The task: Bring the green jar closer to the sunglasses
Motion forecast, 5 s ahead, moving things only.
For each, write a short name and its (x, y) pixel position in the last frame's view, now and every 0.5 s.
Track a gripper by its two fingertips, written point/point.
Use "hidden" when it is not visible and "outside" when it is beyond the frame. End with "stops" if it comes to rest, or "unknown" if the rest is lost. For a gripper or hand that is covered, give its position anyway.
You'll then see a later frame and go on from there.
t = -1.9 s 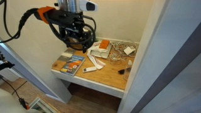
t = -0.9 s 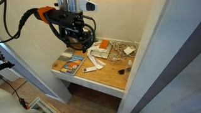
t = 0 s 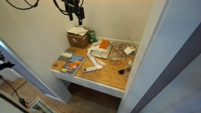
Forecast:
gripper: (81, 25)/(73, 21) (84, 23)/(79, 19) (88, 26)/(84, 22) (91, 29)/(86, 25) (91, 28)/(86, 24) (94, 31)/(89, 27) (96, 34)/(91, 30) (96, 35)/(92, 31) (95, 37)/(91, 33) (94, 36)/(92, 34) (94, 35)/(93, 35)

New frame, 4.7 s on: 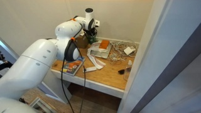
green glass jar: (92, 37) (92, 37) (92, 37) (91, 36) (92, 34) (95, 33) (98, 34) (100, 35) (101, 36) (104, 38) (108, 40)
gripper: (94, 35)/(93, 34) (94, 35)/(93, 35) (94, 36)/(93, 35) (93, 33)/(93, 32) (94, 30)/(93, 29) (97, 28)/(96, 28) (99, 30)/(99, 29) (101, 32)/(102, 31) (101, 32)/(102, 31) (104, 34)/(104, 34) (108, 36)/(108, 36)

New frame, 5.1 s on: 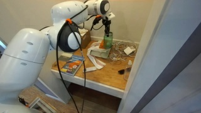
green glass jar: (108, 40) (104, 44) (102, 47) (103, 48) (102, 48) (104, 52) (106, 58) (109, 60) (111, 63) stops
gripper: (108, 37)/(108, 36) (105, 40)/(105, 39) (102, 43)/(103, 43) (103, 44)/(103, 43) (102, 45)/(102, 44) (103, 50)/(104, 49) (104, 56)/(105, 55) (107, 58)/(108, 57) (108, 61)/(109, 60) stops

